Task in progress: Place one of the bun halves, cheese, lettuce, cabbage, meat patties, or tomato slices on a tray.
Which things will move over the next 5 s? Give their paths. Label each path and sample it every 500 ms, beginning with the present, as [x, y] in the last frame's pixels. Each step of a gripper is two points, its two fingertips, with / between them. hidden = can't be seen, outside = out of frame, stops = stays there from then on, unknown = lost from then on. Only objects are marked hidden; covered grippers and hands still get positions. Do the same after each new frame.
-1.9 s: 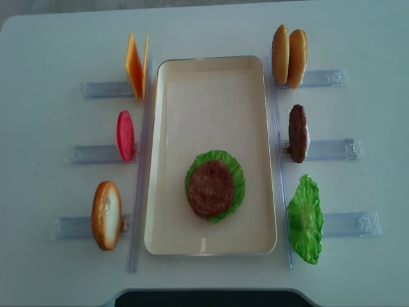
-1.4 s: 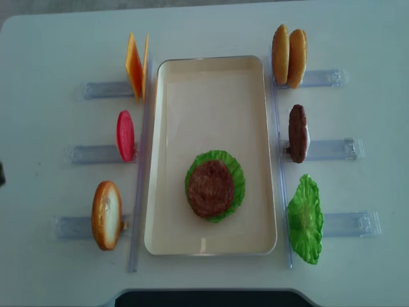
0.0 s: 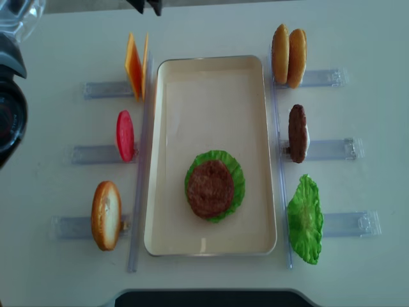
orange cheese slice: [145, 67] [145, 67] [145, 67] [145, 67] [145, 67] [145, 67] [145, 67] [145, 67] [144, 63] [141, 51] [138, 39]
black robot gripper: [142, 13]/[159, 16] [138, 28]/[156, 30] [128, 52]/[146, 55] [120, 60]/[138, 62] [123, 58]/[141, 60] [124, 51]/[142, 53] [133, 51]/[150, 52] [136, 57]/[153, 59] [137, 57]/[152, 59] [136, 42]/[146, 44] [135, 27]/[140, 29]

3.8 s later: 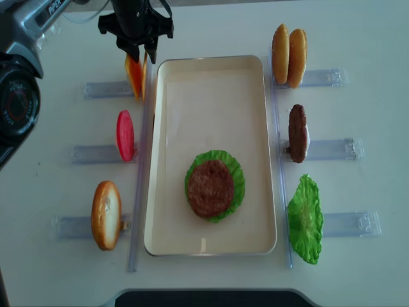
orange cheese slice: [145, 67] [142, 55] [139, 43] [117, 36] [71, 73] [87, 126] [153, 136] [188, 154] [205, 175] [208, 183] [208, 181]
black robot gripper: [137, 62]/[154, 64] [136, 47]/[148, 49] [135, 32]/[142, 33] [113, 27]/[118, 27] [67, 67]/[72, 63] [82, 123]/[86, 117] [143, 139]/[147, 136] [177, 157]/[181, 154] [194, 176]/[198, 173] [198, 183]/[202, 180] [196, 175]/[208, 163]

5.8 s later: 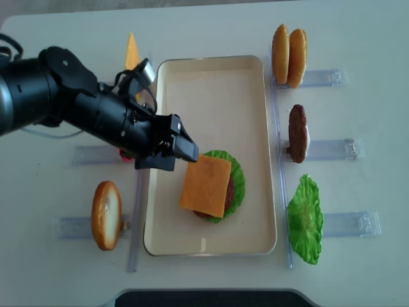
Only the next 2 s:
black robot gripper: [174, 165]/[197, 154] [81, 130]/[109, 125] [17, 106]/[50, 105] outside outside

